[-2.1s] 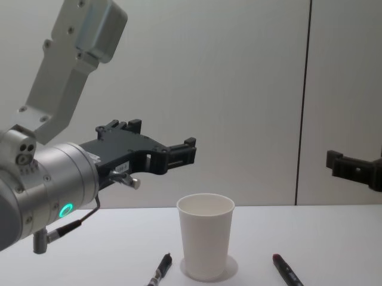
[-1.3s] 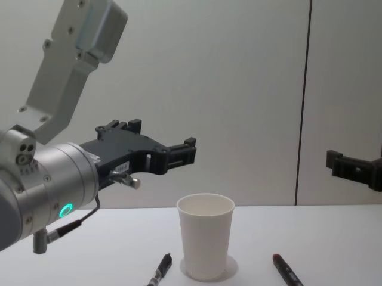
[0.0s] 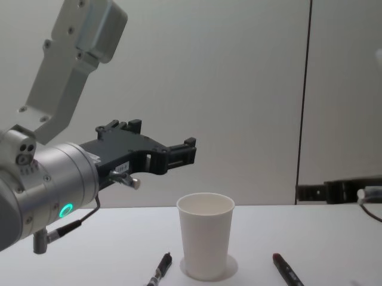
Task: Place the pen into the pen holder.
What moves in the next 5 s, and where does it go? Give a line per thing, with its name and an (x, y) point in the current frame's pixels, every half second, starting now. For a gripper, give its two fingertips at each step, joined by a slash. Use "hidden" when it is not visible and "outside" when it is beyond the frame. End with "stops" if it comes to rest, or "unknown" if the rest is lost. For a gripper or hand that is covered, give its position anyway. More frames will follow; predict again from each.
black marker with red ends: (294, 281) (294, 281) (294, 281) (294, 281) (294, 281) (294, 281) (294, 281) (295, 280) (296, 280) (297, 275) (295, 250)
right gripper: (298, 193)/(329, 188) (288, 212)/(312, 202) (276, 227)/(297, 214) (271, 240)/(289, 226) (269, 249)/(286, 235) (267, 256)/(283, 242) (261, 259)/(278, 245) (266, 259)/(278, 249) (271, 260)/(278, 252) (274, 254)/(278, 249) (271, 225)/(276, 221)

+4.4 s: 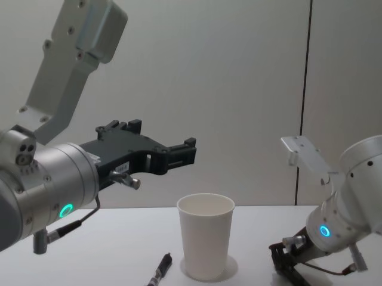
black marker with red ends: (297, 279) (295, 255) (293, 231) (283, 194) (271, 157) (247, 139) (223, 140) (210, 147) (207, 155) (208, 171) (199, 220)
right gripper: (275, 260)/(278, 255) (272, 231)/(276, 227) (269, 203)/(274, 198) (261, 166)/(268, 163) (251, 126)/(262, 122) (230, 107)/(242, 103) (208, 108)/(220, 104) (195, 115)/(207, 112) (192, 122)/(204, 118) (194, 130)/(208, 126) (190, 138)/(215, 132)

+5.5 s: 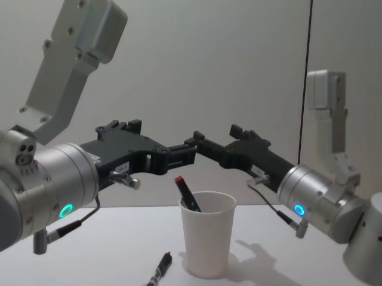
left gripper: (136, 125)/(192, 142) (136, 125)/(192, 142) (136, 125)/(192, 142) (136, 125)/(192, 142) (136, 125)/(192, 142) (136, 125)/(192, 142) (136, 125)/(192, 142) (135, 136)/(189, 154) (133, 157)/(185, 175) (128, 186)/(178, 203) (123, 214)/(172, 229)
right gripper: (196, 136)/(233, 130) (215, 127)/(253, 125) (246, 141)/(286, 136) (276, 154)/(318, 147) (306, 167)/(351, 159) (311, 175)/(356, 164) (314, 179)/(358, 167) stops

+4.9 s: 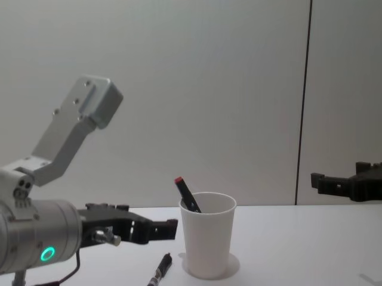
black and clear ballpoint pen: (155, 280) (155, 280) (155, 280) (155, 280) (155, 280) (155, 280) (158, 281) (162, 281) (157, 276) (142, 250) (129, 218)
left gripper: (124, 210)/(173, 225) (121, 230)/(169, 246) (118, 249)/(164, 266) (120, 260)/(167, 276) (122, 268)/(169, 283) (128, 273)/(167, 285) (139, 281)/(163, 285) (148, 285)/(160, 285) (143, 281)/(154, 283) (129, 256)/(139, 260) (113, 226)/(124, 230)

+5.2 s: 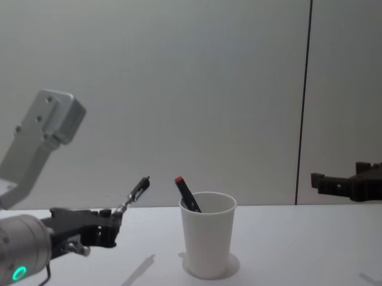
black and clear ballpoint pen: (124, 206) (133, 176) (169, 156) (209, 152) (241, 153) (268, 155) (273, 158) stops
left gripper: (107, 214)/(118, 218) (115, 185)/(126, 189) (149, 166)/(160, 171) (187, 161)/(198, 167) (216, 163)/(226, 170) (241, 166)/(251, 174) (246, 168)/(256, 176) stops
right gripper: (314, 180)/(359, 168) (314, 180)/(359, 168) (314, 180)/(359, 168) (314, 180)/(359, 168) (314, 180)/(359, 168) (314, 179)/(359, 168) (316, 177)/(360, 165) (327, 174)/(370, 166) (333, 169)/(370, 168) (337, 164)/(367, 171) (318, 152)/(349, 167)

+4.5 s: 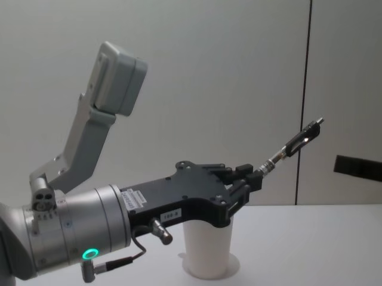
black and clear ballpoint pen: (275, 159) (275, 159) (275, 159) (275, 159) (275, 159) (275, 159) (278, 157) (284, 153) (289, 150) (295, 148) (282, 144)
left gripper: (248, 169)/(258, 176) (248, 169)/(258, 176) (248, 169)/(258, 176) (248, 169)/(258, 176) (248, 169)/(258, 176) (248, 169)/(258, 176) (248, 169)/(258, 177) (246, 167)/(262, 179) (241, 164)/(269, 185) (235, 160)/(277, 191) (234, 160)/(279, 192)
right gripper: (337, 164)/(367, 171) (318, 152)/(349, 167) (299, 141)/(332, 163) (286, 133)/(318, 159) (282, 130)/(309, 156) (284, 130)/(301, 149) (293, 128)/(298, 137) (298, 121)/(304, 129) (302, 117)/(308, 124) (307, 114)/(313, 120) (292, 110)/(298, 115)

